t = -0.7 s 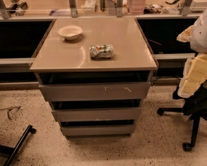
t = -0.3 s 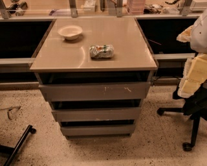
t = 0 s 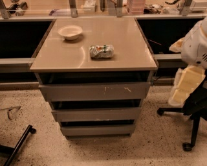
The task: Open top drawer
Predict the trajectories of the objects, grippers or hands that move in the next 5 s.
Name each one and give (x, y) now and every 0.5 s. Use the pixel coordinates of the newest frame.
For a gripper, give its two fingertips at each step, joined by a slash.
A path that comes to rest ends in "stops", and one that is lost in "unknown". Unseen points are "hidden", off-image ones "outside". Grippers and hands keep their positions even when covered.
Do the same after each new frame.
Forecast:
white robot gripper with yellow fingers: (170, 49)/(173, 104) (158, 66)/(158, 119) (146, 73)/(145, 123) (137, 74)/(137, 122) (134, 75)/(133, 121) (131, 75)/(129, 119) (129, 77)/(127, 118) (127, 79)/(125, 118) (127, 78)/(124, 114) (128, 77)/(124, 110) (127, 77)/(124, 109)

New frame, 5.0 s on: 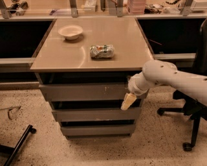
grey top drawer: (94, 88) (94, 88) (94, 89) (94, 92) (94, 95) (94, 98) (93, 100) (94, 101) (94, 103) (93, 104) (93, 105)
white robot gripper with yellow fingers: (127, 77)/(124, 109) (122, 78)/(120, 110) (120, 81)/(120, 115) (119, 87)/(122, 122) (120, 90)/(123, 127) (120, 94)/(124, 132) (119, 98)/(124, 139) (119, 100)/(123, 140) (118, 104)/(122, 147) (118, 106)/(122, 150) (118, 108)/(122, 153)

